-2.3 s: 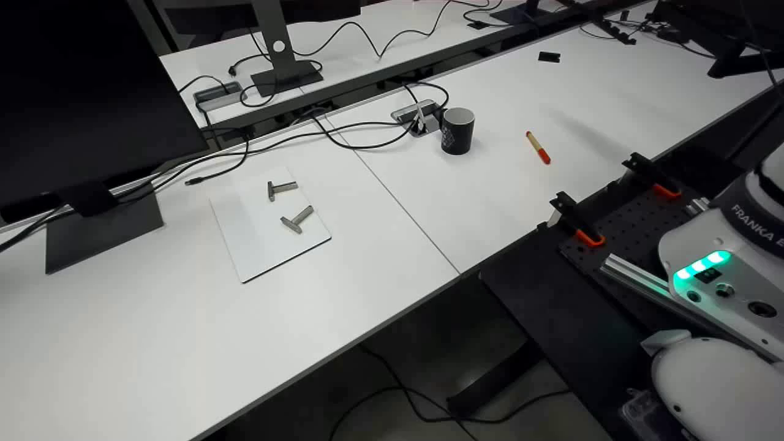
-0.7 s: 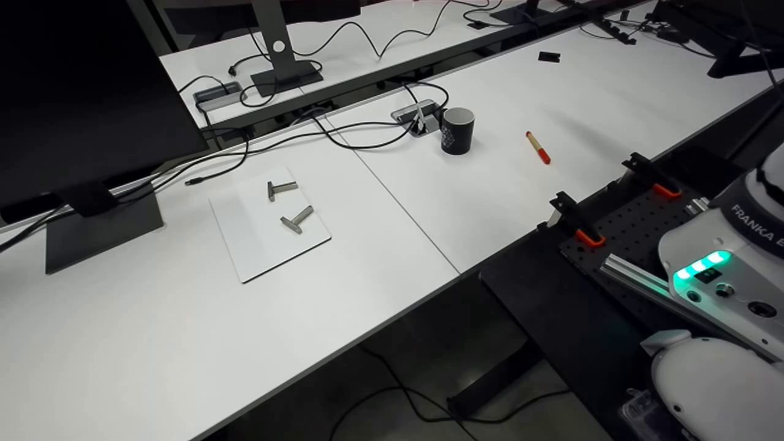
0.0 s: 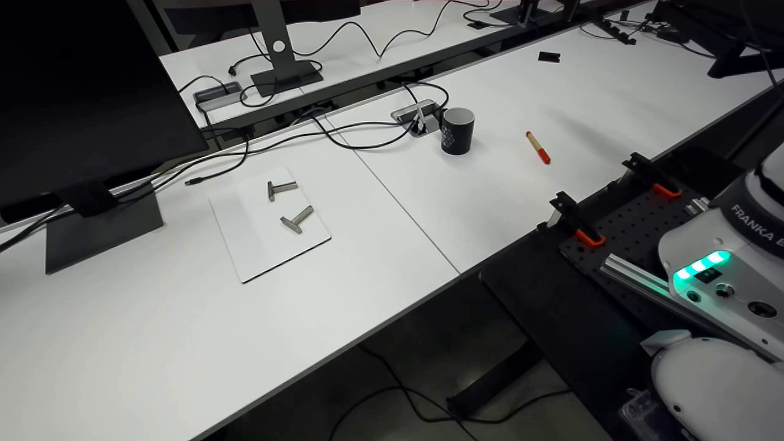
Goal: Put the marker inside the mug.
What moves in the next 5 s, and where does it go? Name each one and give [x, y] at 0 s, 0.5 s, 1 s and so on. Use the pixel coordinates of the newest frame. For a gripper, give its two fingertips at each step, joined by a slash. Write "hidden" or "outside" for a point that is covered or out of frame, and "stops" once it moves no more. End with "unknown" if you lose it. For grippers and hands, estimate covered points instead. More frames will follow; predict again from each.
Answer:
gripper: [564, 18]/[523, 24] [576, 36]/[533, 47] [573, 38]/[531, 49] [567, 71]/[528, 81] [552, 95]/[517, 106] [559, 105]/[524, 116] [558, 106]/[523, 116] [560, 121]/[526, 132] [557, 124]/[525, 135] [556, 126]/[524, 136] [555, 133]/[524, 143]

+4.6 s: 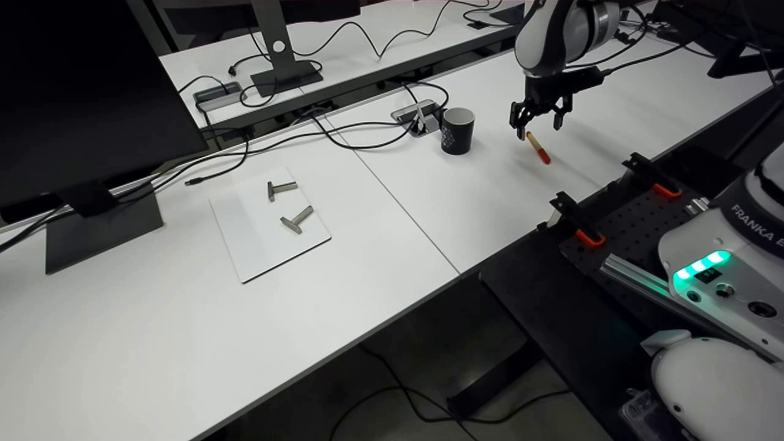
gripper: [556, 128]/[524, 138] [555, 133]/[524, 144] [553, 130]/[521, 141] [548, 126]/[517, 136] [548, 133]/[517, 142] [549, 131]/[518, 140] [546, 135]/[521, 142] stops

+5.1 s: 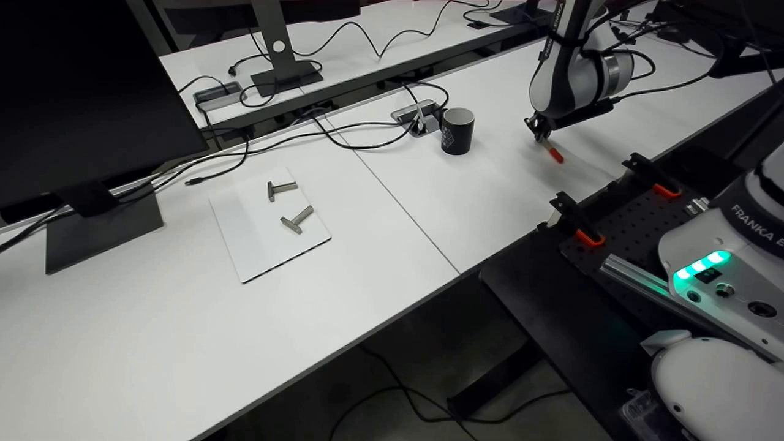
yellow marker with red cap: [550, 147] [562, 148] [565, 129] [539, 108] [519, 94] [506, 76] [478, 50] [449, 25] hidden hidden hidden
gripper: [545, 136]/[537, 139] [555, 136]/[548, 139] [556, 116]/[549, 121] [529, 93]/[522, 98] [511, 78]/[503, 82] [502, 56]/[494, 59] [498, 51]/[489, 54] outside outside outside outside

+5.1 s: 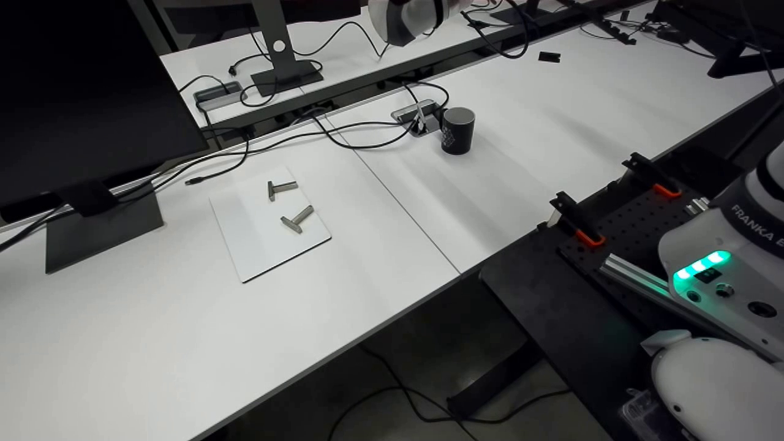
gripper: outside outside [451, 22]/[442, 19] [505, 42]/[495, 39] [498, 43]/[488, 41] [471, 55]/[461, 52] [478, 67]/[469, 64] [483, 71]/[474, 68] [482, 71]/[473, 69] [474, 71]/[465, 69] [477, 72]/[461, 69]

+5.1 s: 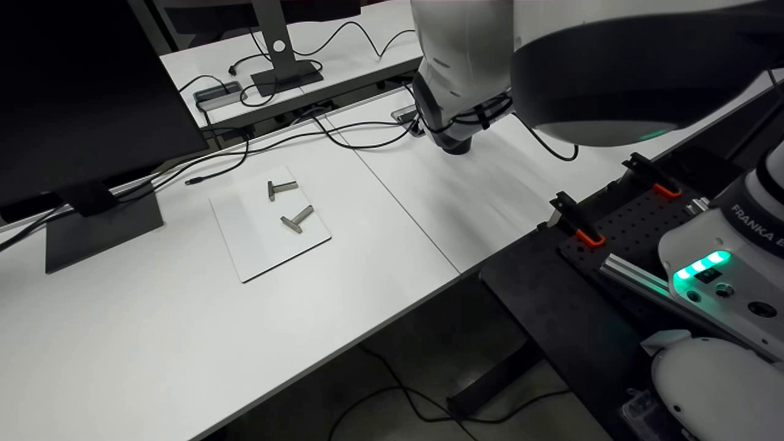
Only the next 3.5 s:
gripper: [480, 72]/[460, 68] [488, 73]/[454, 66] [467, 77]/[432, 76] [447, 56]/[412, 62] [419, 7]/[381, 6] outside [486, 84]/[450, 82] [499, 81]/[464, 78]

